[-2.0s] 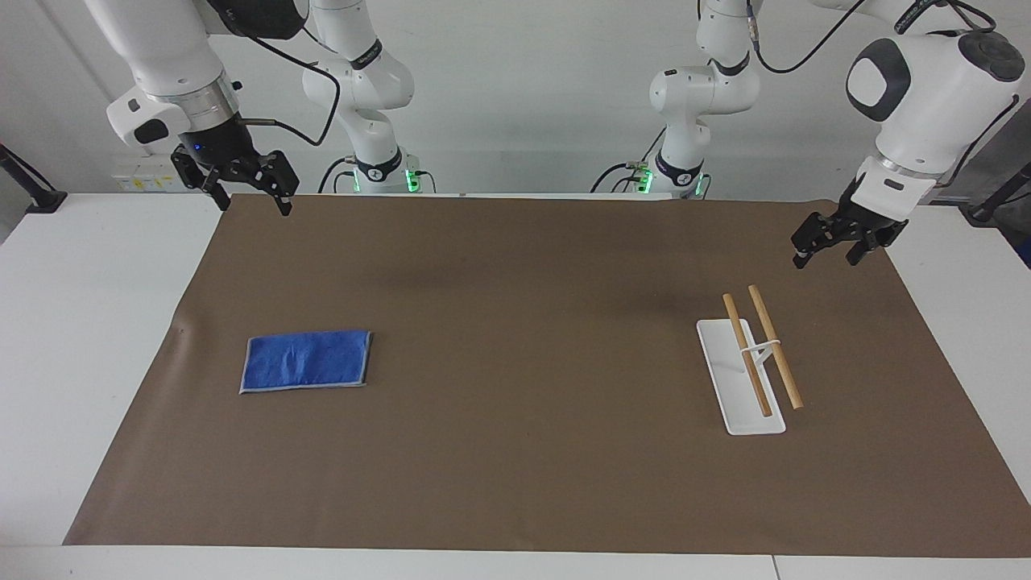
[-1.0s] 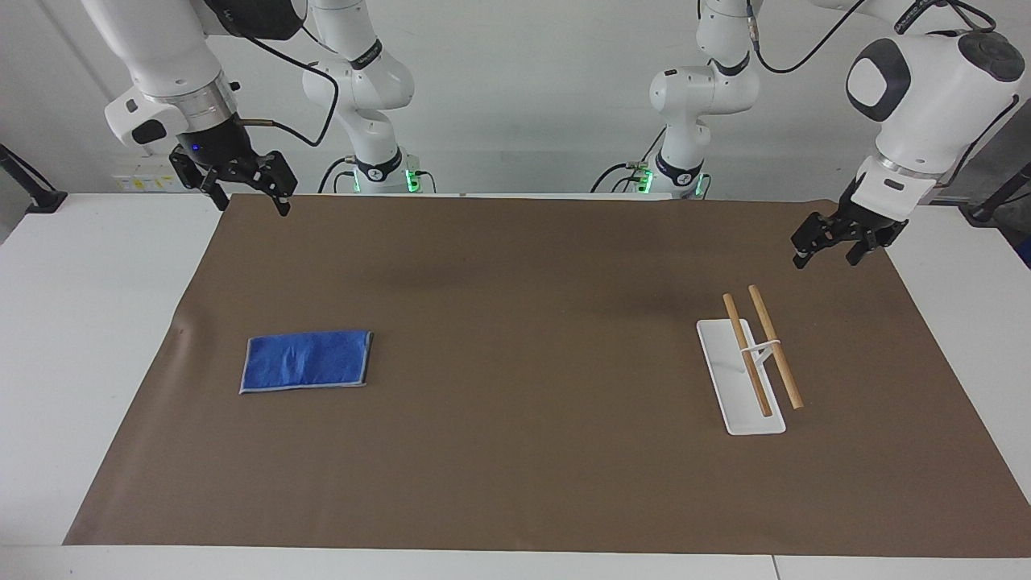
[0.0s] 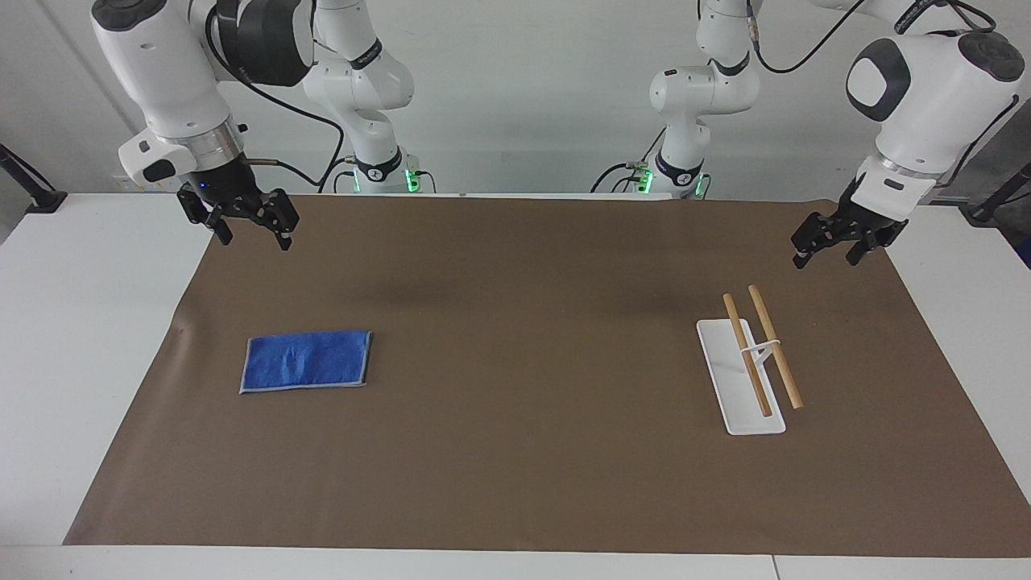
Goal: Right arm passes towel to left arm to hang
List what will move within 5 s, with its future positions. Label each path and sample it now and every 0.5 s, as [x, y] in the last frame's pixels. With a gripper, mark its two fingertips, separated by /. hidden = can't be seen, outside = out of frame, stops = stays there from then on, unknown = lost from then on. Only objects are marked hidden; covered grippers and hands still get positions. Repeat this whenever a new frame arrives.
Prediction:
blue towel: [306, 361] [306, 361] [306, 361] [306, 361] [306, 361] [306, 362] [314, 371] [328, 361] [369, 329] [427, 309] [500, 278]
robot's right gripper: [230, 241]/[285, 246] [237, 292]/[290, 293] [265, 353]/[312, 354] [280, 361]/[324, 361] [288, 364]/[324, 364] [297, 366]/[317, 366] [304, 363]/[306, 363] [323, 342]/[325, 342] [380, 310]/[382, 310] [447, 291]/[449, 290] [496, 267]/[498, 266]

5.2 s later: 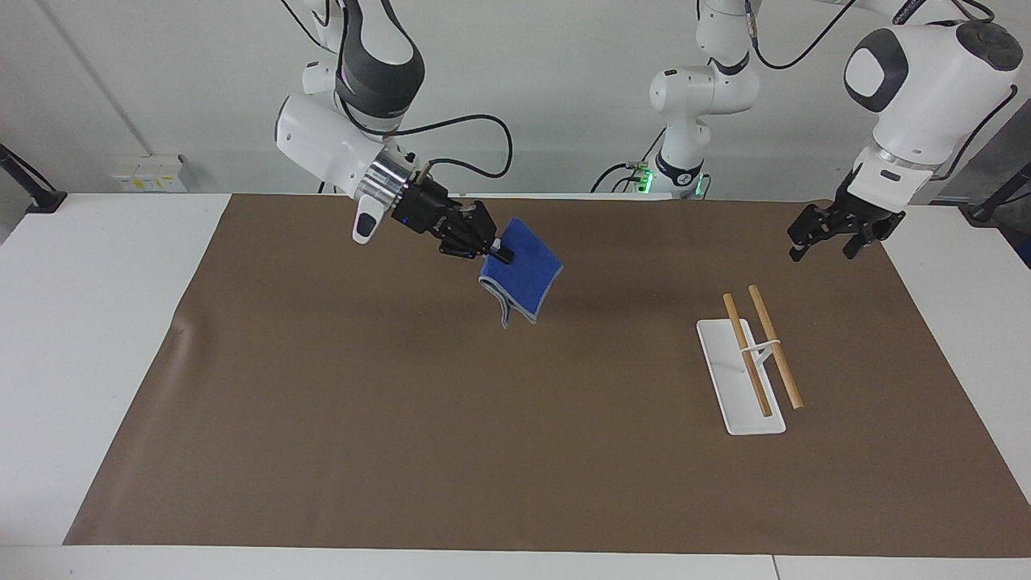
blue towel: [522, 269] [555, 256] [561, 256] [570, 258] [571, 258] [572, 258] [571, 258] [569, 259] [568, 261] [573, 277] [609, 296]
robot's left gripper: [799, 259]/[849, 256] [760, 254]/[801, 250] [699, 251]/[720, 235] [611, 258]/[616, 241] [613, 269]/[608, 254] [616, 274]/[607, 260] [584, 272]/[582, 259] [584, 273]/[584, 270] [586, 274]/[586, 274] [600, 291]/[600, 291] [654, 311]/[654, 311]
robot's right gripper: [508, 262]/[510, 261] [547, 245]/[548, 245] [558, 251]/[559, 250] [561, 249]/[562, 248] [561, 249]/[562, 248] [560, 250]/[561, 249] [560, 250]/[561, 249] [560, 250]/[561, 249] [559, 250]/[561, 249] [549, 257]/[564, 246] [497, 266]/[533, 243]

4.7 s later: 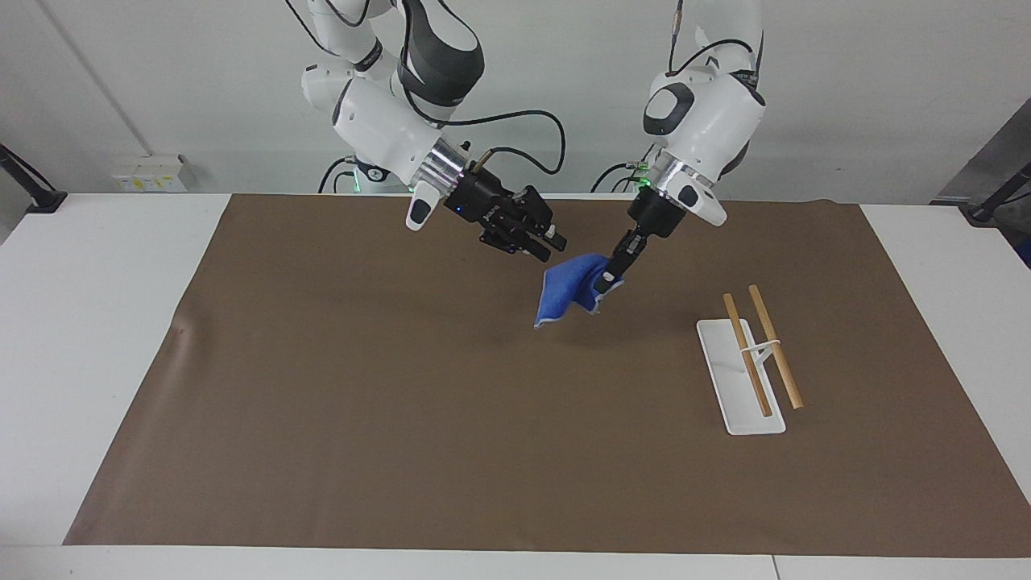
blue towel: [577, 287] [632, 304] [723, 341] [779, 346] [776, 348] [767, 346] [756, 345] stops
robot's left gripper: [612, 296]/[612, 296] [698, 326]/[697, 325] [772, 340]/[771, 340] [847, 345]/[846, 345] [840, 346]/[839, 345] [823, 342]/[822, 341] [804, 334]/[803, 333] [806, 337]/[795, 326] [822, 338]/[800, 318] [882, 292]/[870, 267] [876, 230]/[888, 204]
robot's right gripper: [537, 259]/[563, 240] [476, 270]/[512, 250] [438, 263]/[477, 247] [389, 261]/[433, 249] [272, 227]/[326, 225] [239, 223]/[299, 228] [238, 219]/[297, 224] stops

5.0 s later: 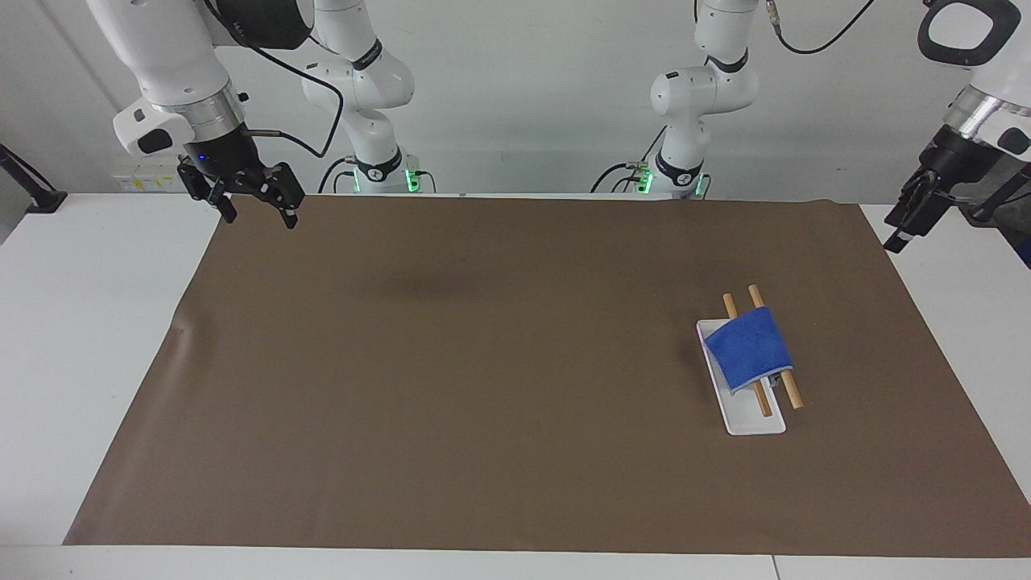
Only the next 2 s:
robot's left gripper: [876, 230]/[888, 204] [799, 209]/[845, 190] [815, 206]/[872, 195] [810, 206]/[867, 196] [794, 205]/[850, 198]

